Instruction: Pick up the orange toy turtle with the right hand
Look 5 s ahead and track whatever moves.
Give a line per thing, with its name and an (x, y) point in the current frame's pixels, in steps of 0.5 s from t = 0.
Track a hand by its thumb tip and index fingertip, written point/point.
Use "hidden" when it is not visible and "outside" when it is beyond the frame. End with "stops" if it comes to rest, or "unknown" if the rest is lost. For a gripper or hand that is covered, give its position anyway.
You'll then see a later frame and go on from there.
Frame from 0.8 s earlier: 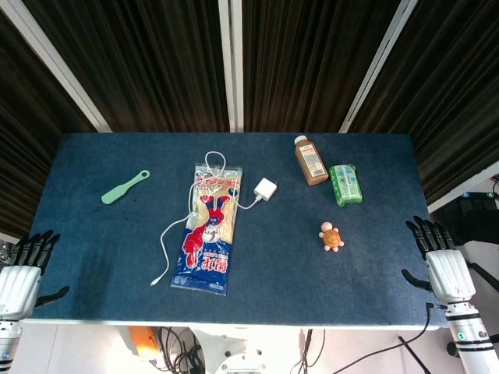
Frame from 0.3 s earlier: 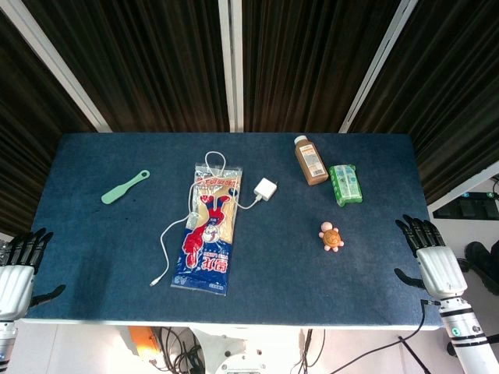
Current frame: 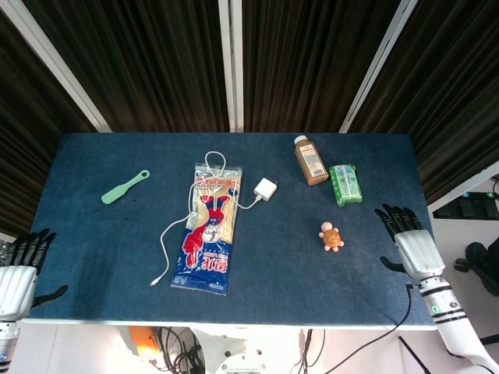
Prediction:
right robot hand: (381, 258)/(375, 210) (344, 245)/(330, 203) (336, 243)/(325, 213) (329, 240)/(321, 220) (327, 236)/(319, 219) (332, 244)/(322, 219) (335, 252)/(323, 212) (328, 247)/(325, 231) (331, 249)/(329, 236) (336, 252)/(324, 214) (334, 249)/(327, 221)

